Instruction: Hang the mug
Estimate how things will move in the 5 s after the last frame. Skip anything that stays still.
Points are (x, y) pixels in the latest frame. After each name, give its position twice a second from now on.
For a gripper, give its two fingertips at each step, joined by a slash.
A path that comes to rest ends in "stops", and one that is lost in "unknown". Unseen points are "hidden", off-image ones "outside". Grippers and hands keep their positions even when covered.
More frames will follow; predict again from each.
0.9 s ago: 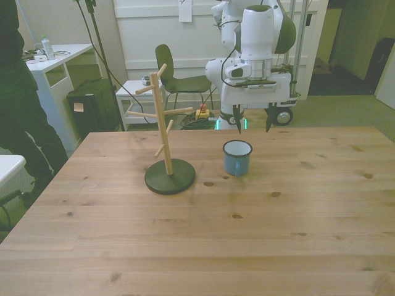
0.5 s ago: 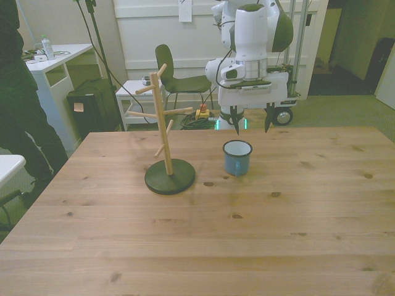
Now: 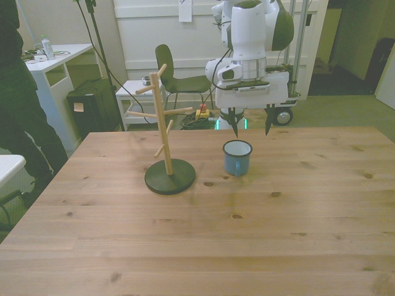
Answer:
blue enamel mug: (237, 158) (237, 158) (237, 158) (237, 158) (237, 158) (240, 159) (244, 160) (245, 156) (243, 143) (236, 124) (222, 110)
gripper: (238, 136)/(264, 133) (237, 144)/(264, 144) (237, 153)/(264, 153) (240, 161)/(267, 162) (243, 162)/(270, 163) (248, 164)/(266, 165) (253, 165)/(261, 165) (257, 164)/(258, 164) (257, 148)/(257, 148) (251, 129)/(251, 129) (235, 113)/(235, 113)

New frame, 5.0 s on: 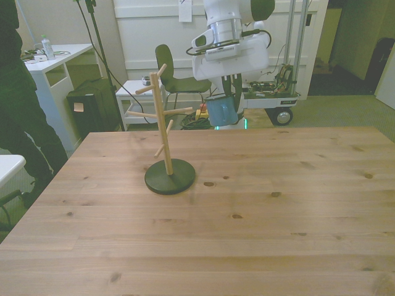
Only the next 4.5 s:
blue enamel mug: (222, 110) (211, 105) (203, 104) (197, 105) (191, 103) (184, 106) (180, 109) (178, 110) (176, 120) (175, 126)
gripper: (235, 113)/(235, 113) (225, 108)/(225, 108) (215, 105)/(215, 105) (211, 107)/(211, 107) (203, 104)/(203, 104) (200, 108)/(200, 108) (192, 109)/(192, 109) (191, 110)/(191, 110) (189, 109)/(190, 109) (195, 112)/(210, 109)

